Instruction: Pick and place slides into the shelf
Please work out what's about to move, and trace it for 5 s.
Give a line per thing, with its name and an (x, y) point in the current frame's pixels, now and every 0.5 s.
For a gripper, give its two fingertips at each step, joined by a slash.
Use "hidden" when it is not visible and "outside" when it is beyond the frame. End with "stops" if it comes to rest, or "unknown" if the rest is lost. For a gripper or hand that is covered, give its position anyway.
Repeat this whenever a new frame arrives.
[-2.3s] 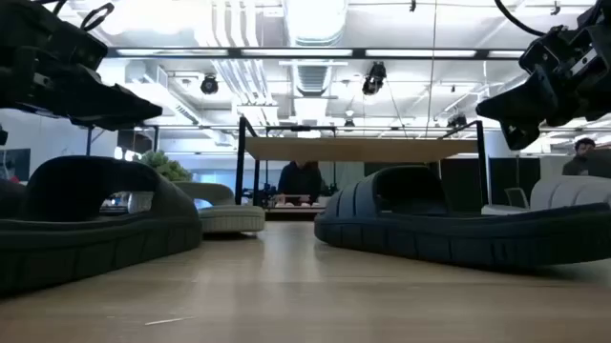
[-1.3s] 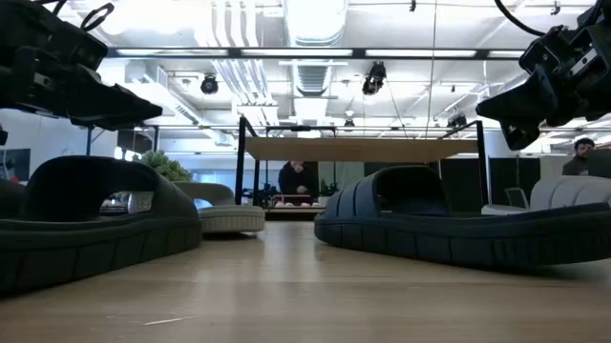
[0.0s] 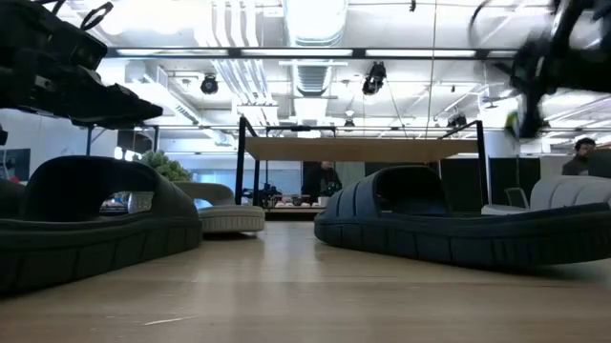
black slide sandal: (463, 220) (463, 220) (463, 220) (463, 220) (463, 220) (463, 220) (463, 220) (463, 219) (395, 194) (324, 178) (312, 183)
robot's left gripper: (155, 118)/(146, 115) (164, 118)/(159, 122) (168, 83)/(167, 65) (166, 72)/(162, 52) (165, 71)/(161, 50) (164, 69)/(159, 49) (165, 74)/(159, 54) (165, 75)/(159, 55) (165, 83)/(161, 63) stops
robot's right gripper: (475, 53)/(475, 54) outside outside outside outside (428, 15)/(419, 23) (440, 128)/(424, 126) (394, 179)/(385, 165) (350, 171)/(350, 170) (304, 159)/(304, 158) (289, 154)/(289, 154)

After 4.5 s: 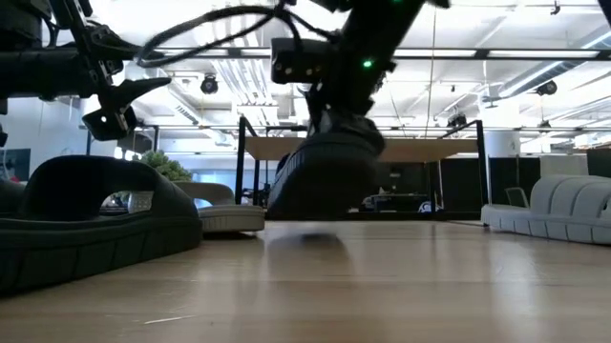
black slide sandal: (324, 178) (312, 183) (306, 191) (298, 192) (289, 194) (277, 203) (273, 211) stops
dark green slide sandal: (95, 224) (95, 224) (95, 224) (87, 223) (81, 222) stops
beige slide sandal: (207, 210) (207, 210) (207, 210) (191, 209) (179, 209) stops
robot's right gripper: (304, 159)/(304, 158) (289, 154)/(289, 154) (288, 173)/(288, 172) (258, 158)/(258, 158) (277, 176)/(277, 176) (276, 180)/(278, 172) (282, 153)/(289, 145) (346, 142)/(351, 149) (558, 15)/(560, 37) outside outside

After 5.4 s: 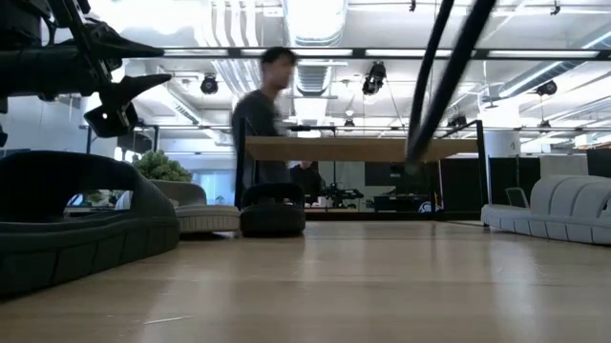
black slide sandal: hidden hidden hidden hidden hidden hidden (477, 132) (388, 165) (360, 189) (345, 200) (338, 212)
robot's right gripper: outside outside outside outside outside outside (410, 108)/(410, 108) (355, 161)/(355, 161) (335, 178)/(335, 177) (336, 190)/(340, 180) (343, 148)/(349, 148)

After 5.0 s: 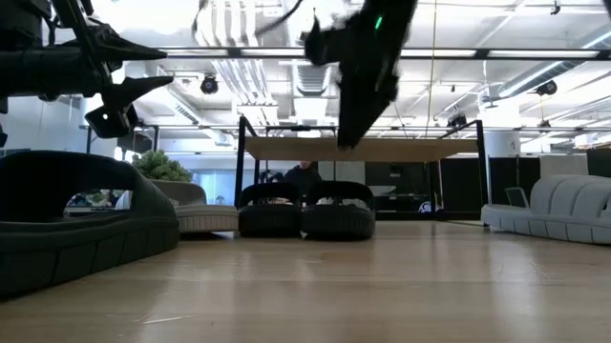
beige slide sandal: (178, 209) (178, 209) (178, 209) (178, 209) (178, 209) (178, 209) (178, 209) (164, 208) (148, 208) (131, 208) (128, 208)
robot's left gripper: (169, 81)/(165, 62) (169, 83)/(165, 64) (170, 85)/(165, 66) (170, 87)/(166, 68) (170, 89)/(166, 70) (163, 96)/(160, 76) (141, 141)/(141, 123) (141, 177)/(143, 164) (117, 169)/(122, 165) (149, 104)/(153, 93) (147, 105)/(150, 93)
robot's right gripper: (343, 148)/(349, 148) (369, 178)/(370, 179) (344, 230)/(344, 230) (338, 213)/(338, 213) (408, 190)/(408, 190) (383, 192)/(383, 192) (328, 169)/(329, 169) (326, 169)/(326, 169) (328, 170)/(329, 170) (281, 175)/(282, 175) (278, 180)/(278, 181)

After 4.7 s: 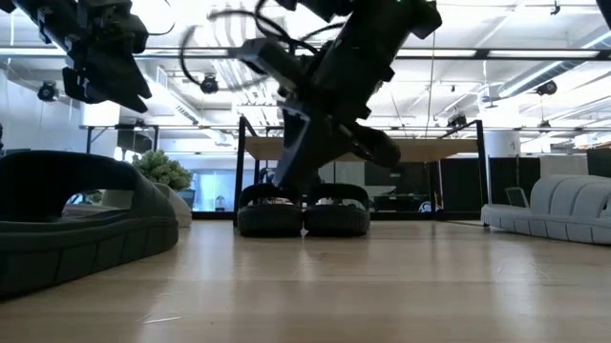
robot's left gripper: (147, 104)/(150, 92) (147, 105)/(150, 93) (147, 106)/(151, 94) (147, 108)/(151, 96) (146, 112)/(150, 101) (146, 112)/(149, 102) (146, 112)/(149, 102) (146, 113)/(149, 102) (146, 115)/(149, 104) stops
robot's right gripper: (278, 184)/(279, 184) (280, 186)/(281, 187) (252, 214)/(253, 214) (244, 198)/(244, 198) (262, 208)/(263, 208) (251, 200)/(251, 200) (316, 211)/(317, 211) (341, 226)/(341, 226) (361, 206)/(362, 206) (368, 222)/(369, 222) (380, 211)/(381, 211)

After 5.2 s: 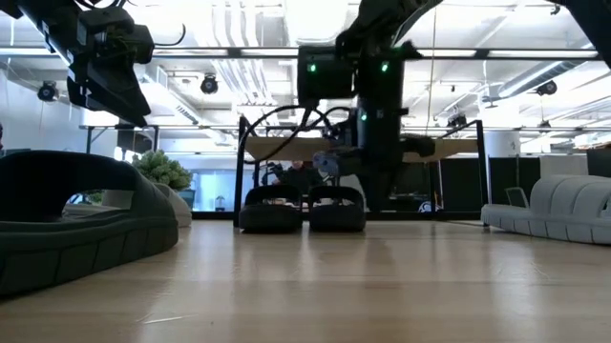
robot's left gripper: (146, 119)/(149, 108) (146, 118)/(148, 108) (150, 121)/(152, 111) (150, 125)/(152, 116) (152, 121)/(155, 112) (155, 119)/(158, 109) stops
robot's right gripper: (373, 211)/(374, 211) (350, 193)/(350, 194) (286, 203)/(287, 203) (268, 212)/(269, 212) (258, 222)/(259, 223) (271, 221)/(271, 221) (270, 210)/(270, 210) (263, 188)/(264, 188) (327, 227)/(328, 227) (323, 222)/(323, 222) (378, 183)/(378, 183)

